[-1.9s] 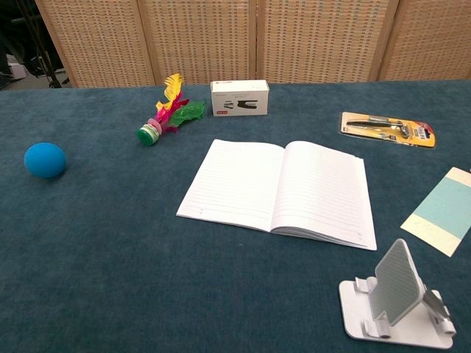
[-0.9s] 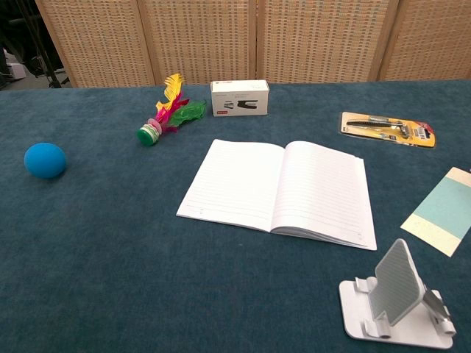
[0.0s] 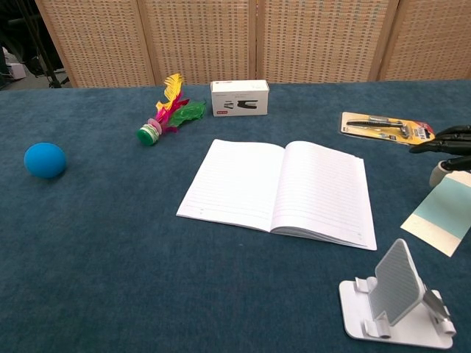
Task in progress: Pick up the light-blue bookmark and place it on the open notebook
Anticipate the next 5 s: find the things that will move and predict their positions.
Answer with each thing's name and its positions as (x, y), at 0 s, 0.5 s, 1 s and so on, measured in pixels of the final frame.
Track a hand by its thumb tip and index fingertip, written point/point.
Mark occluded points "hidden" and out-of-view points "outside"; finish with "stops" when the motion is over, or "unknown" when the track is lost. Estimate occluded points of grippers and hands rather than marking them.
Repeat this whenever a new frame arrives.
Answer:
light-blue bookmark: (448, 208) (448, 208) (450, 209) (455, 213) (439, 191) (394, 148) (311, 112) (255, 155) (253, 178) (259, 179) (253, 178)
silver five-fingered robot hand: (470, 210)/(433, 185) (470, 215)/(431, 191) (470, 219)/(427, 196) (470, 222)/(433, 201) (461, 203)/(418, 176) (419, 161)/(375, 132) (336, 122)/(294, 99) (280, 153)/(238, 140) (278, 171)/(235, 163) (285, 173)/(231, 166) (281, 167)/(204, 156)

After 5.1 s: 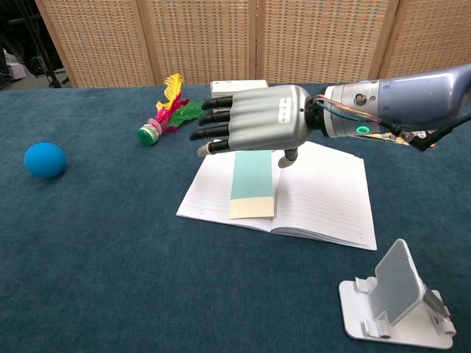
light-blue bookmark: (252, 178) (252, 178) (252, 178) (252, 178) (254, 178) (260, 181) (264, 180) (258, 190) (254, 194) stops
open lined notebook: (279, 192) (279, 192) (279, 192) (279, 192) (279, 192) (279, 192) (279, 193) (277, 204) (276, 207) stops
silver five-fingered robot hand: (280, 165)/(199, 154) (242, 111)/(213, 130) (242, 129)/(222, 148) (251, 138)/(219, 140) (267, 151)/(236, 153) (279, 161)/(246, 160) (299, 157)/(267, 155) (298, 166)/(267, 163) (280, 166)/(254, 169) (264, 173)/(248, 194) (263, 174)/(249, 197)

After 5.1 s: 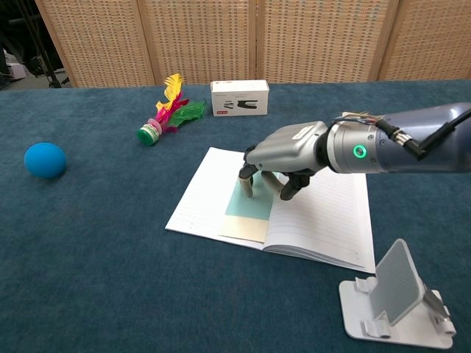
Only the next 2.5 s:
silver five-fingered robot hand: (263, 174)/(249, 196) (261, 185)/(249, 204) (261, 183)/(250, 201) (261, 182)/(250, 200) (258, 170)/(244, 188) (255, 141)/(233, 153)

